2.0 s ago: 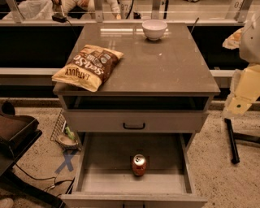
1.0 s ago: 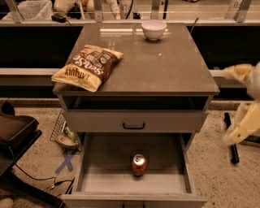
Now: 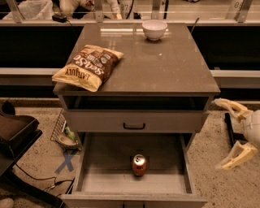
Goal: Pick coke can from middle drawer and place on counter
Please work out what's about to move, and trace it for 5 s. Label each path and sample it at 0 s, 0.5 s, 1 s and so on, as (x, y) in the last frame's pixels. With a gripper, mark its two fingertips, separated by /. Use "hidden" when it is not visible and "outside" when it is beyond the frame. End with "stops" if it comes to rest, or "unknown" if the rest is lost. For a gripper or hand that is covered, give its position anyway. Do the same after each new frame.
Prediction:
robot gripper with yellow fingers: (214, 101)/(216, 168) (213, 100)/(216, 167) (200, 111)/(201, 174) (180, 128)/(178, 185) (164, 136)/(160, 189) (156, 140)/(149, 189) (155, 141)/(147, 188) (154, 139)/(145, 179) (153, 140)/(143, 178) (149, 145)/(140, 177) (137, 153)/(133, 171)

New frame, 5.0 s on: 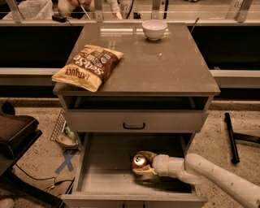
red coke can: (139, 165) (139, 165) (139, 165) (141, 159) (149, 148) (162, 133) (169, 111) (168, 88) (164, 70) (163, 60) (162, 56)
robot gripper with yellow fingers: (137, 153)/(133, 171) (138, 154)/(133, 170) (138, 154)/(133, 169) (140, 148)/(134, 164) (149, 134)/(142, 152) (161, 118)/(153, 136) (169, 96)/(159, 113) (169, 74)/(158, 90) (165, 55)/(153, 71) (164, 46)/(153, 62) (164, 43)/(153, 57)

